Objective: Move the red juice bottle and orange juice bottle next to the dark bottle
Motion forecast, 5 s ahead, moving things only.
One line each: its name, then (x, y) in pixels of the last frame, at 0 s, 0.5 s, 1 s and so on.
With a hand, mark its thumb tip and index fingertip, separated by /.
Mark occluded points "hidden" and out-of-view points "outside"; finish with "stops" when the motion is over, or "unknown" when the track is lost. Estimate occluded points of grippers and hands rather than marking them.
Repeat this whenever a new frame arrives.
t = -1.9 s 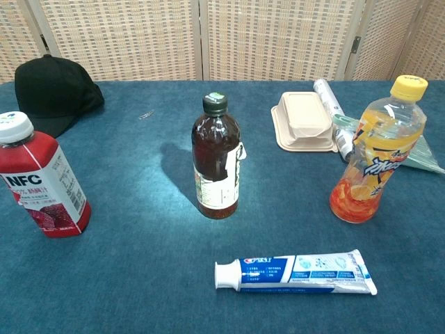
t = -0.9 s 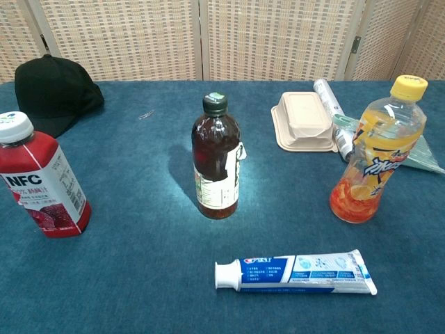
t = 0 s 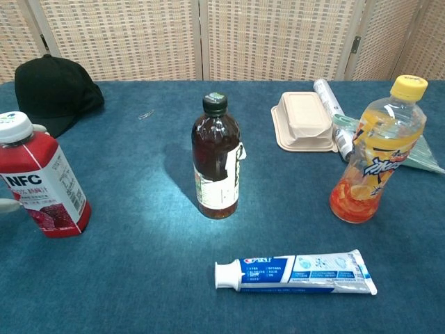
red NFC juice bottle: (43, 177) (43, 177) (42, 180) (47, 165) (70, 153) (95, 159) (113, 155) (120, 151) (124, 154) stops
left robot hand: (19, 205)/(45, 129) (40, 201)/(62, 134) (50, 196)/(68, 150) (60, 178)/(75, 139) (84, 168)/(97, 128) (108, 171)/(120, 131) (126, 166)/(136, 126) (134, 164)/(143, 122) (135, 171)/(146, 122) (127, 179)/(139, 111) (86, 187)/(104, 109)

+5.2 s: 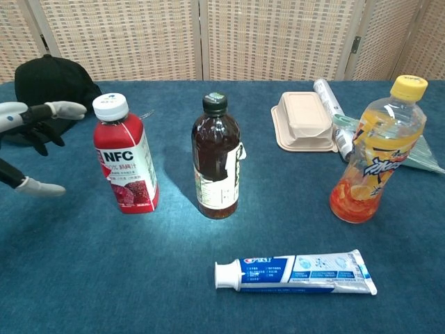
orange juice bottle with yellow cap: (378, 150) (378, 150) (378, 150) (378, 150) (378, 150) (378, 150) (370, 143) (344, 139) (324, 142) (321, 149) (316, 148)
right robot hand: outside outside outside (433, 172)/(406, 95) (399, 174)/(367, 100) (380, 172)/(353, 111) (365, 162)/(348, 121) (341, 159)/(325, 118) (320, 161)/(305, 121) (323, 168)/(306, 116) (360, 164)/(334, 73)

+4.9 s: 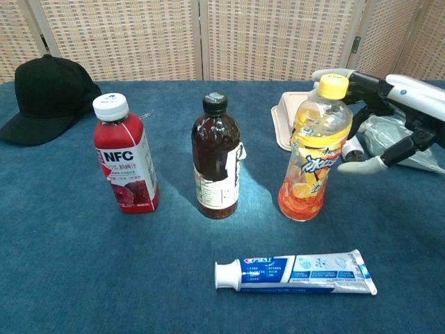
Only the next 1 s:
right robot hand: (339, 168)/(313, 76) (444, 146)/(417, 61) outside

